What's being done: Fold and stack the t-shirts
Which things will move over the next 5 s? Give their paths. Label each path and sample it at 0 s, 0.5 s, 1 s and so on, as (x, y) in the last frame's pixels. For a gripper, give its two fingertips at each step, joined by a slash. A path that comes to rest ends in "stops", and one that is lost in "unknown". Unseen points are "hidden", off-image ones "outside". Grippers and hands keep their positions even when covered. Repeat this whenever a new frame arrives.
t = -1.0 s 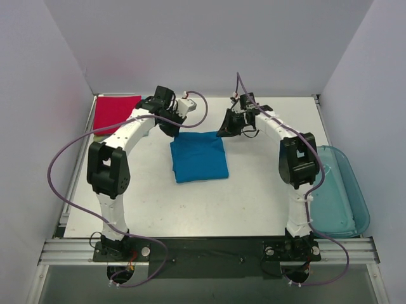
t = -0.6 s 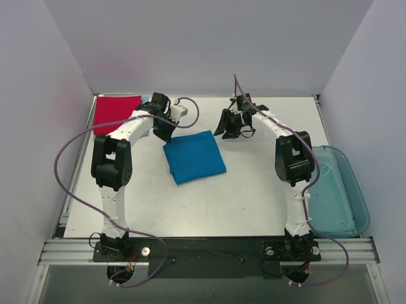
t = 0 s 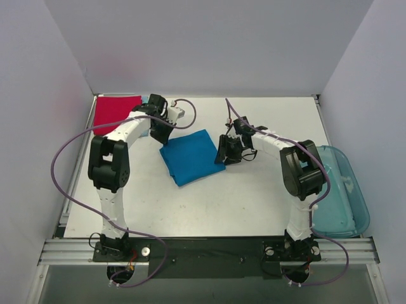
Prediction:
blue t-shirt: (192, 157) (182, 160) (176, 159) (173, 154) (173, 153) (171, 149) (163, 138) (149, 123) (135, 111) (124, 113) (122, 114)
robot's left gripper: (167, 144)/(167, 144) (155, 149)/(155, 149) (150, 153)/(150, 153) (144, 127)/(155, 132) (143, 156)/(157, 154) (159, 153)/(159, 153) (150, 127)/(150, 127) (139, 105)/(139, 105) (123, 98)/(123, 98) (106, 108)/(106, 108) (104, 112)/(104, 112)
robot's right gripper: (215, 162)/(224, 164) (213, 166)/(219, 167) (210, 167)/(217, 168) (212, 167)/(220, 168) (214, 170)/(222, 171) (218, 164)/(226, 165) (226, 160)/(233, 162) (228, 162)/(236, 163) stops

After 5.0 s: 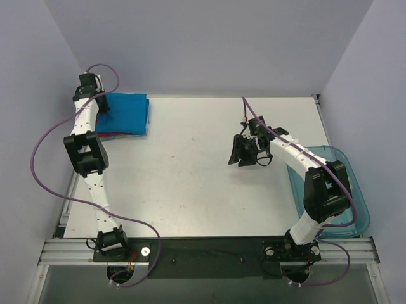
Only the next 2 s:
robot's left gripper: (104, 112)/(104, 112) (95, 116)/(104, 114) (79, 111)/(95, 111) (81, 104)/(97, 108) (120, 167)/(136, 174)
robot's right gripper: (230, 163)/(238, 165) (229, 164)/(238, 166) (231, 160)/(241, 161) (242, 165)/(252, 164) (255, 173)/(266, 173)

